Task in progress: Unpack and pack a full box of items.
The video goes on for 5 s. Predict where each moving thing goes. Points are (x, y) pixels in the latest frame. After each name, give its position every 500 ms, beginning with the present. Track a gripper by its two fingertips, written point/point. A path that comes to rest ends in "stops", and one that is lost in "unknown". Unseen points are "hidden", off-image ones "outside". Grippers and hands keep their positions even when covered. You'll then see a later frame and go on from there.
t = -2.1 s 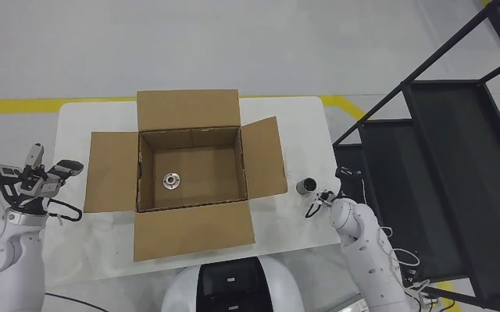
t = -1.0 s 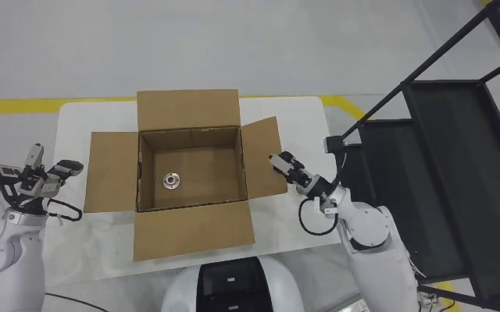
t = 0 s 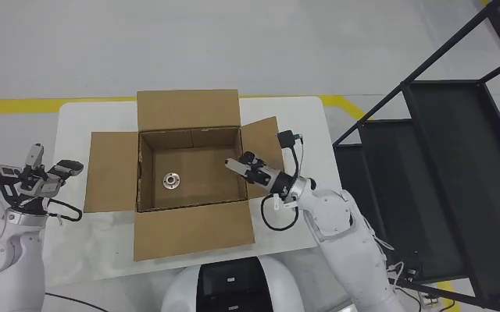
robot's right gripper: (227, 163)/(241, 159) (171, 176)/(207, 163) (166, 184)/(204, 164) (159, 190)/(195, 164) (149, 199)/(176, 163) (156, 196)/(175, 167) (160, 192)/(176, 172) (166, 187)/(178, 172) (161, 188)/(176, 170) (165, 177)/(165, 177) (163, 175)/(163, 174)

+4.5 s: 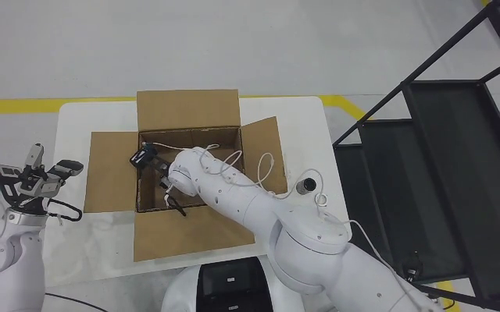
robot's left gripper: (76, 158)/(35, 146) (76, 158)/(35, 146) (100, 162)/(78, 149) (86, 158)/(58, 148) (50, 154)/(8, 146) (49, 152)/(7, 144) (45, 151)/(1, 142) (46, 148)/(0, 141) (11, 153)/outside (43, 150)/(4, 137) (76, 146)/(50, 132)
robot's right gripper: (165, 177)/(165, 177) (163, 175)/(163, 174) (153, 179)/(181, 149) (164, 200)/(186, 166) (173, 191)/(185, 174) (172, 194)/(188, 171) (154, 190)/(179, 160) (160, 190)/(187, 157) (160, 190)/(187, 157) (159, 194)/(183, 158) (183, 200)/(211, 163)

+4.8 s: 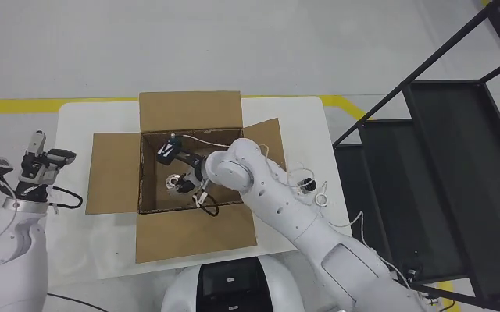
open cardboard box: (191, 172) (192, 172) (193, 172) (194, 172) (201, 173) stops
round metal flange: (173, 183) (174, 183) (174, 183) (175, 183) (181, 183) (185, 183) hidden hidden hidden hidden (187, 179)
robot's left gripper: (67, 147)/(38, 133) (98, 143)/(77, 130) (82, 134)/(59, 125) (101, 152)/(97, 137) (103, 151)/(94, 136) (50, 142)/(24, 127) stops
robot's right gripper: (167, 196)/(193, 160) (184, 198)/(213, 162) (184, 198)/(213, 162) (184, 198)/(213, 162) (184, 198)/(213, 162) (178, 198)/(200, 159) (175, 199)/(192, 164) (175, 196)/(189, 170) (175, 194)/(188, 174) (179, 181)/(183, 174) (180, 180)/(184, 172)

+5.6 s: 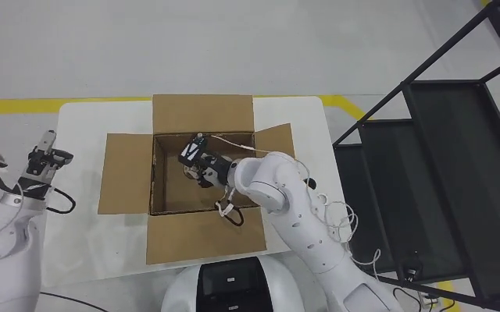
open cardboard box: (202, 175) (202, 175) (202, 175) (184, 175) (179, 175) (175, 175) stops
round metal flange: (191, 171) (198, 161) (203, 160) (201, 161) (196, 163) (193, 165) (193, 165) (192, 164) (217, 177) (259, 198) (300, 219)
robot's left gripper: (64, 148)/(50, 132) (107, 170)/(100, 159) (114, 170)/(110, 165) (88, 164)/(87, 164) (76, 165)/(73, 162) (31, 154)/outside stops
robot's right gripper: (190, 173)/(196, 164) (195, 166)/(202, 156) (201, 164)/(209, 155) (198, 165)/(206, 156) (198, 167)/(206, 158) (189, 169)/(196, 160) (188, 168)/(196, 159) (188, 168)/(196, 159) (231, 160)/(239, 152) (299, 190)/(306, 185) (296, 220)/(304, 215)

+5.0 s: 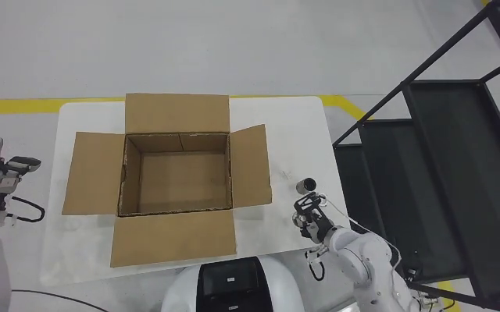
robot's right gripper: (296, 220)/(304, 215) (292, 214)/(299, 210) (285, 219)/(314, 204) (294, 231)/(325, 211) (282, 223)/(311, 207) (290, 215)/(302, 209) (290, 215)/(303, 209) (301, 210)/(304, 209) (295, 210)/(298, 208) (289, 213)/(292, 212) (287, 217)/(307, 206)

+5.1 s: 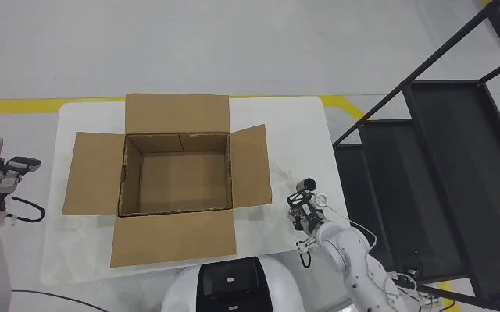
round metal flange: (295, 215) (296, 214) (298, 213) (293, 212) (301, 186) (237, 179) hidden (209, 200) stops
robot's right gripper: (286, 218)/(310, 204) (290, 214)/(304, 207) (295, 213)/(300, 211) (288, 213)/(292, 210) (298, 187)/(303, 184) (235, 181)/(239, 175) (187, 191)/(206, 167) (228, 186)/(267, 149) (301, 192)/(342, 177) (312, 205)/(341, 201) (318, 201)/(333, 201)

